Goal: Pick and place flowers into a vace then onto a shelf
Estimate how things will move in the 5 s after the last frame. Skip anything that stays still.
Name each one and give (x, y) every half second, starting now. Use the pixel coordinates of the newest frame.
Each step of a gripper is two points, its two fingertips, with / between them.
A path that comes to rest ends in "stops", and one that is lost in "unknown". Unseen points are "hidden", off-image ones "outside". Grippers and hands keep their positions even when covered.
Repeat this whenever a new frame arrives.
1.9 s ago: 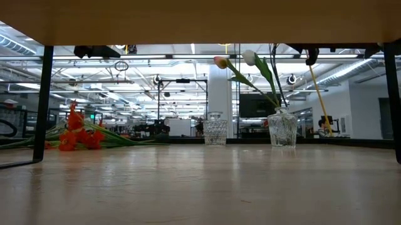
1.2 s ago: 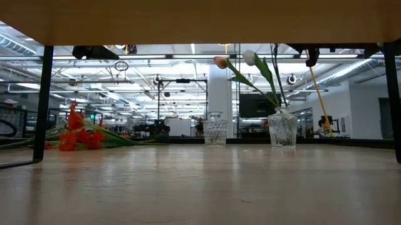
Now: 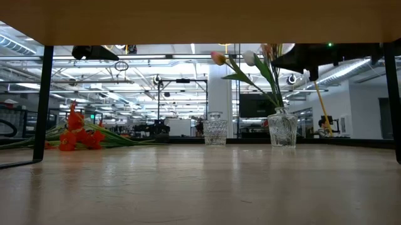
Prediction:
pink blossom sprig: (274, 61) (281, 72) (282, 76) (278, 74) (270, 75) stops
pink tulip: (245, 81) (262, 70) (298, 63) (295, 62) (295, 62) (298, 63) (304, 62) stops
left gripper: (119, 60)/(118, 59) (119, 60)/(118, 59) (119, 60)/(118, 59) (118, 62)/(116, 61) (117, 63)/(116, 61) (117, 64)/(116, 62) (120, 61)/(118, 59) (130, 42)/(129, 40) (130, 32)/(135, 30) (122, 36)/(133, 30) (133, 41)/(155, 30)
right gripper: (271, 64)/(272, 62) (277, 73)/(278, 71) (279, 78)/(280, 76) (278, 82)/(279, 80) (278, 79)/(278, 74) (283, 62)/(282, 50) (293, 36)/(291, 19) outside outside outside outside

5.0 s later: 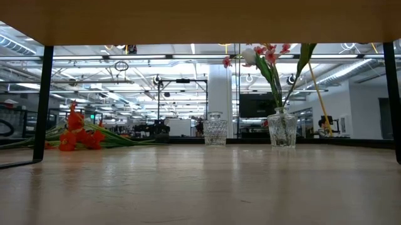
orange-red flower bunch: (95, 135) (95, 135) (95, 135) (95, 135) (96, 135) (99, 134) (106, 115) (129, 78) (154, 41) hidden hidden
left gripper: (133, 41)/(155, 30) (137, 71)/(159, 60) (123, 106)/(145, 99) (115, 125)/(130, 124) (109, 140)/(117, 140) (114, 145)/(117, 145) (119, 126)/(122, 126) (141, 84)/(144, 84) (166, 40)/(169, 40) outside outside

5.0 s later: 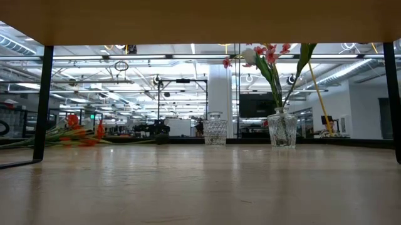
orange-red flower bunch: hidden hidden hidden hidden (216, 16) (223, 16) (231, 16) (240, 16) (248, 24) (255, 39) (256, 51)
right gripper: outside outside outside outside outside outside outside outside (254, 45)/(255, 43) (256, 55)/(257, 53) (257, 66)/(258, 65)

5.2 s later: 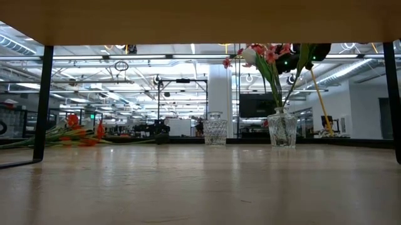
orange-red flower bunch: (256, 54) (252, 53) (250, 55) (249, 57) (249, 57) (253, 52) (240, 40) (226, 48) (215, 58) (206, 66) (201, 73)
right gripper: (256, 70)/(258, 68) (252, 69)/(253, 67) (250, 72)/(251, 70) (248, 75)/(249, 73) (247, 76)/(248, 74) (248, 67)/(249, 65) (233, 56)/(235, 54) (221, 62)/(223, 60) (211, 69)/(213, 68) (204, 75)/(205, 73) (202, 82)/(203, 80)

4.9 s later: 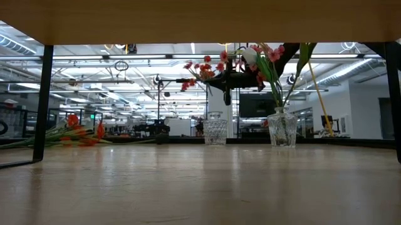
orange-red flower bunch: (202, 73) (198, 73) (199, 73) (199, 70) (197, 69) (196, 69) (197, 67) (198, 59) (202, 56) (203, 53) (203, 48)
wooden shelf with black metal legs: (204, 32) (204, 32) (204, 32) (204, 32) (204, 32) (204, 32) (203, 32) (202, 31) (200, 14) (199, 2) (200, 8)
right gripper: (202, 82)/(204, 80) (200, 82)/(201, 80) (201, 82)/(203, 80) (201, 81)/(202, 79) (198, 82)/(199, 80) (198, 83)/(199, 81) (198, 81)/(199, 79) (197, 72)/(199, 70) (201, 69)/(202, 67) (202, 65)/(203, 63) (202, 62)/(203, 61)

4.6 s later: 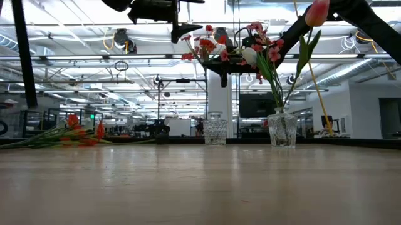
orange-red flower bunch: (203, 52) (204, 47) (204, 43) (205, 38) (205, 39) (205, 39) (205, 41) (205, 42) (202, 36) (199, 29) (199, 27)
wooden shelf with black metal legs: (199, 0) (200, 10) (201, 20) (202, 31) stops
right gripper: (202, 64)/(204, 63) (202, 62)/(203, 60) (202, 59)/(203, 57) (202, 57)/(203, 55) (202, 58)/(204, 57) (203, 60)/(204, 58) (203, 60)/(204, 58) (202, 58)/(204, 56) (202, 53)/(203, 51) (201, 47)/(202, 45) (201, 44)/(202, 43)

